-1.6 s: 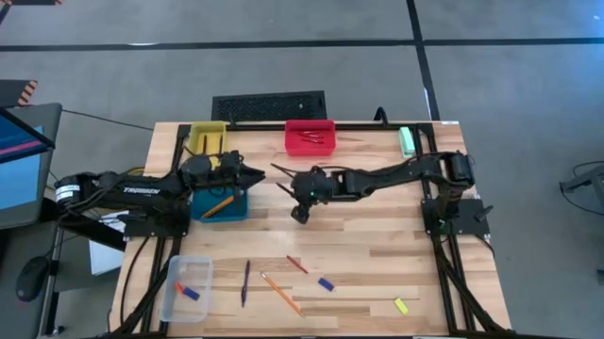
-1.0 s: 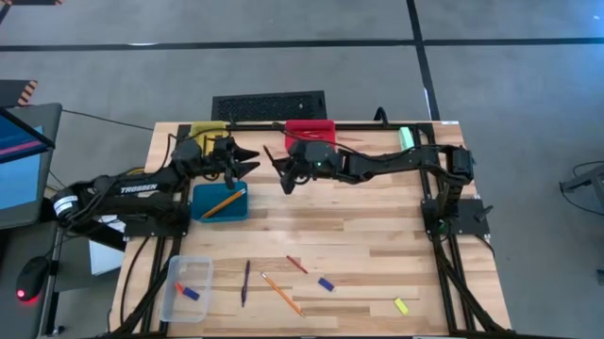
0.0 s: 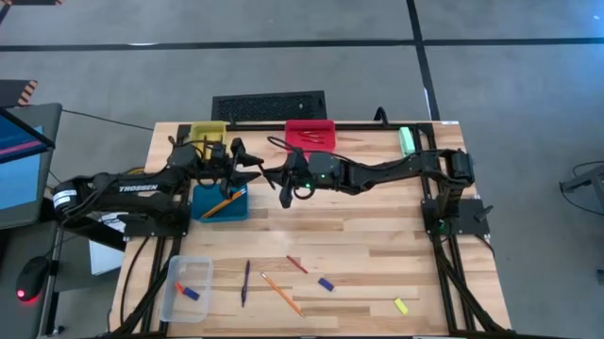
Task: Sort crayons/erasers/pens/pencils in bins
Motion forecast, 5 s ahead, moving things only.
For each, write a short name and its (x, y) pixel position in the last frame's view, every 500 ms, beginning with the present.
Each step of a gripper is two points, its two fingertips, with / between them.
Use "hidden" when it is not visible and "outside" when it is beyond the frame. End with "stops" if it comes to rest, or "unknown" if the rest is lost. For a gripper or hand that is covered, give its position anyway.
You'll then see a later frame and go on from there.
black pen: (266, 175) (268, 171) (270, 167) hidden hidden (207, 144) (213, 148) stops
robot's left gripper: (264, 161)/(261, 173) (263, 166)/(263, 168) (271, 158)/(270, 160) (257, 144)/(258, 146) (218, 127)/(219, 128) (216, 130)/(218, 131) (216, 129)/(221, 132) (240, 142)/(240, 142) (256, 195)/(256, 195) (270, 220)/(270, 220) (284, 240)/(284, 240)
robot's right gripper: (264, 174)/(264, 173) (263, 176)/(264, 174) (285, 194)/(289, 180) (301, 197)/(301, 196) (309, 181)/(309, 180) (309, 185)/(309, 184) (310, 199)/(310, 199) (317, 220)/(317, 220) (320, 222)/(320, 221) (316, 214)/(316, 214) (314, 209)/(314, 209)

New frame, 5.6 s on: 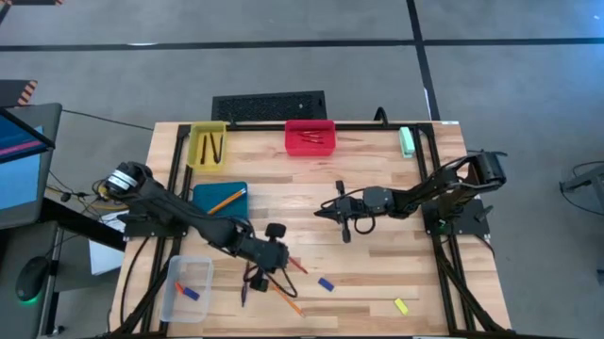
orange pencil: (282, 294) (282, 294) (282, 294) (282, 294) (283, 293) (284, 287) (282, 271) (286, 255) (297, 241) (308, 228) (314, 220)
robot's left gripper: (287, 262)/(287, 265) (276, 266)/(273, 274) (275, 271)/(272, 280) (272, 278)/(268, 286) (267, 275)/(266, 278) (264, 275)/(264, 276) (262, 259)/(262, 259) (266, 237)/(266, 237) (269, 229)/(269, 229) (267, 238)/(267, 238) (277, 235)/(277, 235)
robot's right gripper: (315, 214)/(315, 214) (315, 216)/(315, 216) (315, 215)/(315, 215) (315, 216)/(315, 215) (315, 216)/(315, 215) (315, 216)/(315, 215) (315, 216)/(315, 215) (310, 232)/(310, 232) (302, 239)/(302, 232) (313, 227)/(317, 218) (330, 235)/(334, 228)

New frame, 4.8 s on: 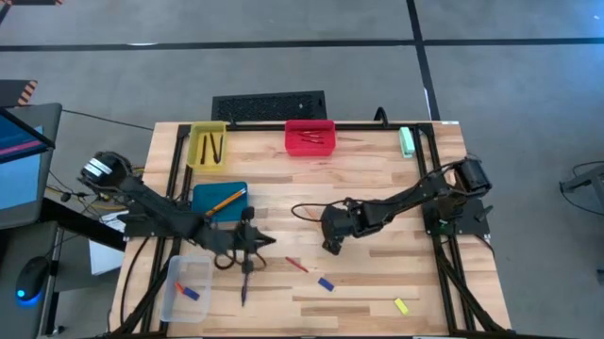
orange pencil: (314, 220) (314, 220) (314, 220) (314, 220) (314, 220) (317, 225) (312, 231) (301, 230) (284, 215) (276, 212) (274, 211)
robot's left gripper: (276, 241)/(276, 241) (278, 230)/(278, 230) (279, 225)/(279, 225) (279, 224)/(279, 224) (279, 222)/(279, 222) (279, 223)/(279, 223) (277, 225)/(277, 226) (270, 216)/(272, 220) (271, 207)/(276, 216) (274, 199)/(278, 208) (276, 201)/(276, 203)
robot's right gripper: (326, 231)/(331, 223) (330, 238)/(335, 230) (330, 239)/(335, 232) (325, 237)/(330, 230) (327, 237)/(333, 229) (326, 237)/(330, 232) (326, 239)/(327, 237) (312, 240)/(313, 238) (293, 228)/(294, 226) (287, 228)/(288, 226) (286, 227)/(286, 226)

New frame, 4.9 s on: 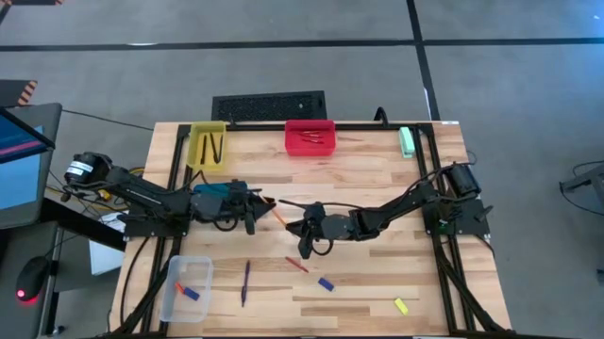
orange pencil: (274, 211) (275, 210) (275, 202) (218, 205) (219, 200) (223, 202) stops
robot's left gripper: (275, 200)/(276, 204) (277, 199)/(277, 200) (282, 197)/(282, 197) (232, 190)/(232, 190) (230, 195)/(231, 195) (227, 190)/(229, 196) (251, 195)/(251, 196) (259, 202)/(259, 202) stops
robot's right gripper: (285, 227)/(286, 226) (285, 228)/(287, 222) (285, 233)/(292, 219) (289, 236)/(290, 233) (290, 236)/(290, 235) (290, 236)/(290, 235) (298, 237)/(298, 237) (325, 255)/(326, 253) (334, 289)/(338, 276) (325, 290)/(331, 276) (326, 289)/(331, 277)

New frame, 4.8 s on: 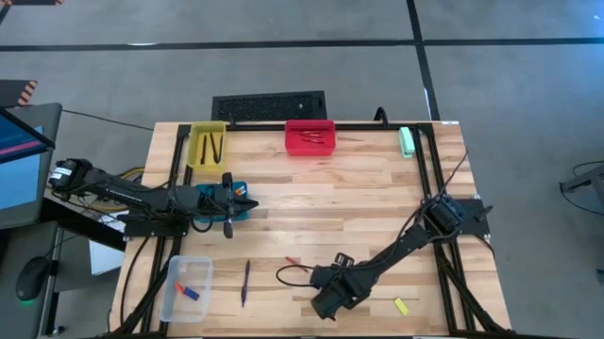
robot's left gripper: (259, 204)/(259, 204) (259, 204)/(259, 204) (259, 205)/(259, 205) (259, 208)/(259, 210) (261, 220)/(262, 223) (267, 222)/(268, 224) (268, 222)/(268, 224) (268, 222)/(268, 222) (268, 213)/(268, 213) (246, 211)/(246, 212) (189, 253)/(189, 254)
robot's right gripper: (324, 292)/(330, 277) (326, 289)/(331, 278) (326, 290)/(329, 282) (322, 272)/(322, 268) (303, 251)/(304, 246) (277, 232)/(277, 228) (268, 226)/(269, 221) (268, 224)/(268, 218) (285, 223)/(287, 206) (302, 224)/(303, 223) (307, 232)/(307, 232)

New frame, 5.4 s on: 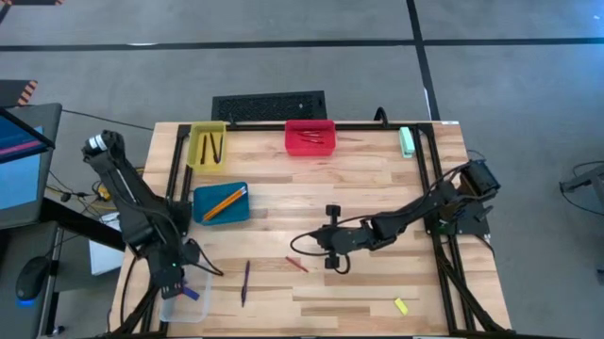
robot's left gripper: (181, 280)/(181, 281) (182, 277)/(183, 282) (196, 287)/(196, 289) (239, 260)/(239, 260) (247, 228)/(247, 228) (250, 215)/(250, 215) stops
robot's right gripper: (309, 235)/(309, 235) (311, 237)/(311, 237) (319, 236)/(319, 236) (315, 245)/(315, 245) (311, 252)/(312, 250) (303, 268)/(307, 257) (302, 269)/(305, 259) (299, 268)/(299, 258) (303, 265)/(302, 257) (306, 257)/(306, 253) (306, 253)/(306, 249)

